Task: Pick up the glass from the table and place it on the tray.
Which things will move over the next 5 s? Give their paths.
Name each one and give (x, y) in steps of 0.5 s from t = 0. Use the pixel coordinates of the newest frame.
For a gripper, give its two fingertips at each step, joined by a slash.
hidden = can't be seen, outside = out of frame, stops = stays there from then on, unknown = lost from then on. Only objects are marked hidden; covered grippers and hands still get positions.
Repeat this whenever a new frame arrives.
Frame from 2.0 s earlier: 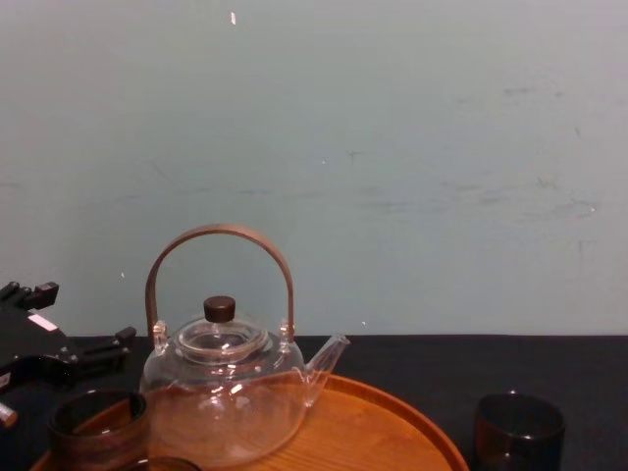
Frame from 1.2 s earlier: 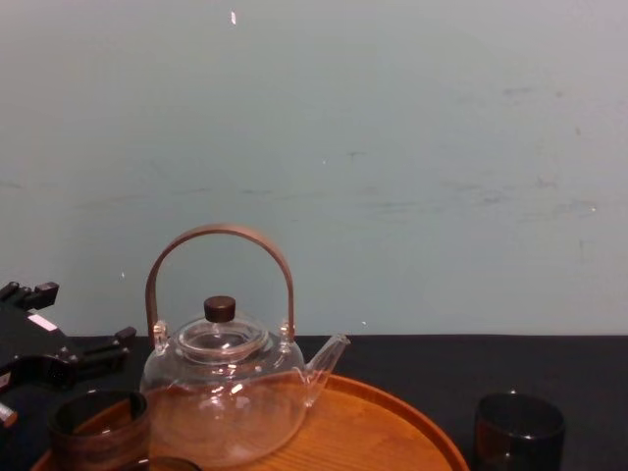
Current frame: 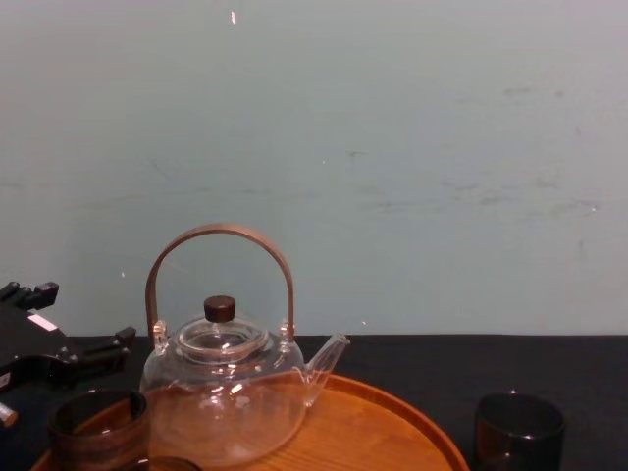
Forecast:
brown tinted glass: hidden hidden hidden hidden hidden (524, 412) (459, 409) (394, 416) (369, 438) (367, 455) (370, 464)
right gripper: outside outside outside outside outside (494, 444)/(529, 383) (427, 440)/(465, 379) (362, 452)/(401, 386) (335, 469)/(376, 416) (332, 469)/(373, 444) (333, 469)/(376, 461)

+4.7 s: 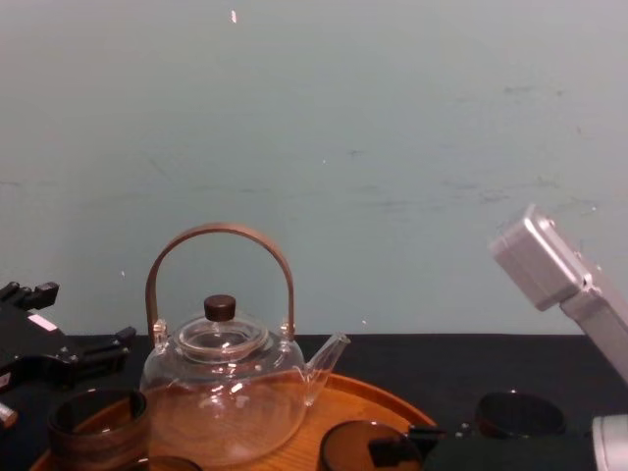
right gripper: (332, 469)/(374, 452) (334, 469)/(377, 467) (335, 469)/(379, 469) (335, 469)/(381, 469) (336, 469)/(387, 465) (365, 469)/(418, 454) (466, 469)/(507, 434) (508, 469)/(547, 425) (551, 469)/(588, 417) (561, 459)/(605, 410) (538, 456)/(587, 414)

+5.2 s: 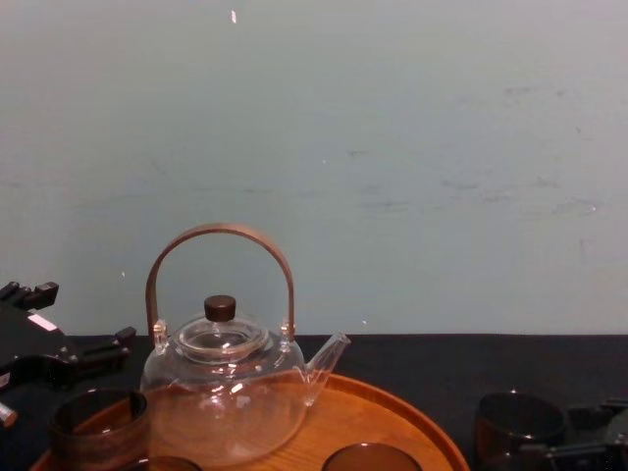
dark grey tinted glass: (519, 439) (519, 439) (518, 438) (518, 437) (517, 437) (519, 430) (522, 392) (507, 338) (459, 323) (414, 349) (399, 382)
right gripper: (523, 458)/(572, 418) (509, 459)/(555, 422) (500, 452)/(546, 416) (490, 444)/(537, 409) (483, 437)/(530, 404) (485, 428)/(532, 396) (490, 383)/(535, 354) (479, 330)/(523, 300) (431, 317)/(475, 284) (385, 346)/(429, 310) (370, 381)/(413, 342)

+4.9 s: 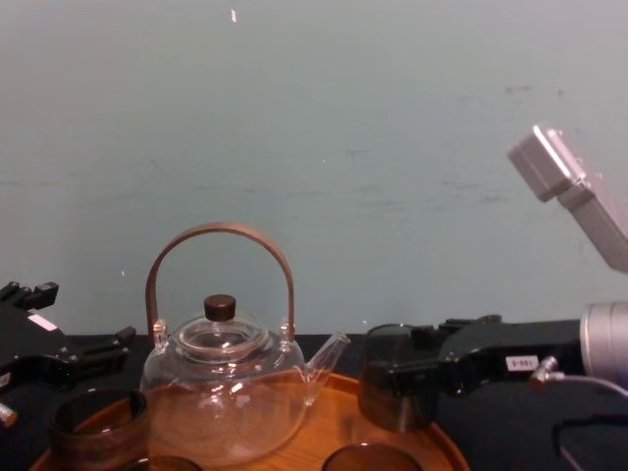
dark grey tinted glass: (400, 378) (396, 398) (394, 413) (396, 419) stops
right gripper: (371, 377)/(414, 339) (367, 397)/(410, 358) (364, 412)/(408, 372) (364, 418)/(408, 378) (366, 424)/(410, 381) (368, 430)/(412, 384) (377, 429)/(422, 383) (422, 425)/(467, 381) (490, 405)/(533, 364) (525, 376)/(575, 343) (561, 346)/(618, 323)

